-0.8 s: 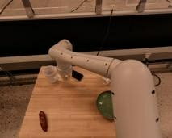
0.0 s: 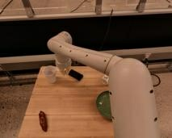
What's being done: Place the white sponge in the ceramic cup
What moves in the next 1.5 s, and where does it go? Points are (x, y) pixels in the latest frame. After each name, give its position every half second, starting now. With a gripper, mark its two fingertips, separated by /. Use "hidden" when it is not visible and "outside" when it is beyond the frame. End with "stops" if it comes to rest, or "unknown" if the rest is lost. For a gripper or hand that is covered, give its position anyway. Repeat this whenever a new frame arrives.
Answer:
white sponge: (61, 71) (53, 71) (49, 72) (49, 71)
robot's right gripper: (66, 76)/(65, 77) (61, 75)/(59, 75) (60, 74)/(51, 77) (62, 70)/(46, 77)

